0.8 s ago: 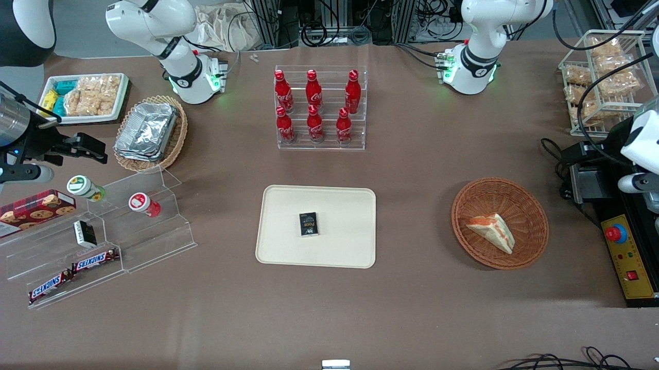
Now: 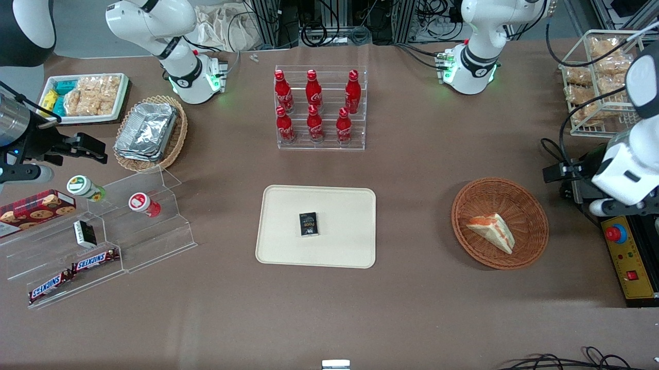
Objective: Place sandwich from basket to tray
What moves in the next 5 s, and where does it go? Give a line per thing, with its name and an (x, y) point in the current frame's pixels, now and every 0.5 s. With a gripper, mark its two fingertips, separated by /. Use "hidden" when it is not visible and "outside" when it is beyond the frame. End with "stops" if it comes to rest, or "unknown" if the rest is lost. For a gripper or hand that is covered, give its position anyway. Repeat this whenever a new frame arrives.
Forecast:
triangular sandwich: (492, 231) (492, 231) (492, 231) (492, 231) (492, 231) (492, 231) (496, 218) (499, 199) (467, 193) (414, 198) (375, 210)
gripper: (545, 185)/(585, 182) (512, 213)/(546, 210) (504, 240)/(529, 225) (494, 240)/(516, 224) (488, 238)/(508, 222) (492, 236)/(501, 227) (494, 223)/(499, 219) (506, 200)/(510, 196) (466, 181)/(472, 180) (406, 181)/(412, 182) (372, 200)/(377, 201)

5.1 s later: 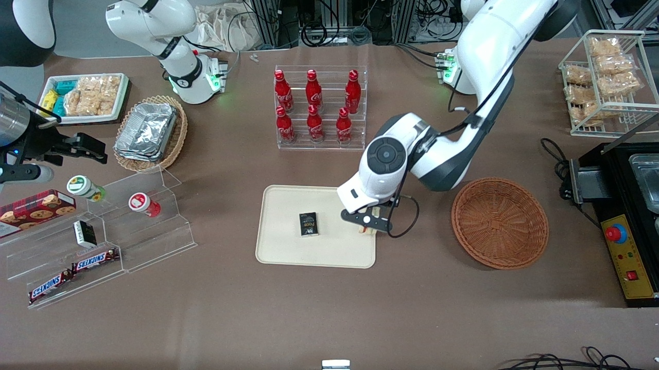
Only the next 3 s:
gripper: (368, 206)/(373, 207) (354, 214)/(358, 215) (354, 217)/(359, 218) (352, 215)/(375, 218) (403, 189)/(438, 195) (491, 157)/(534, 163) (557, 147)/(604, 148)

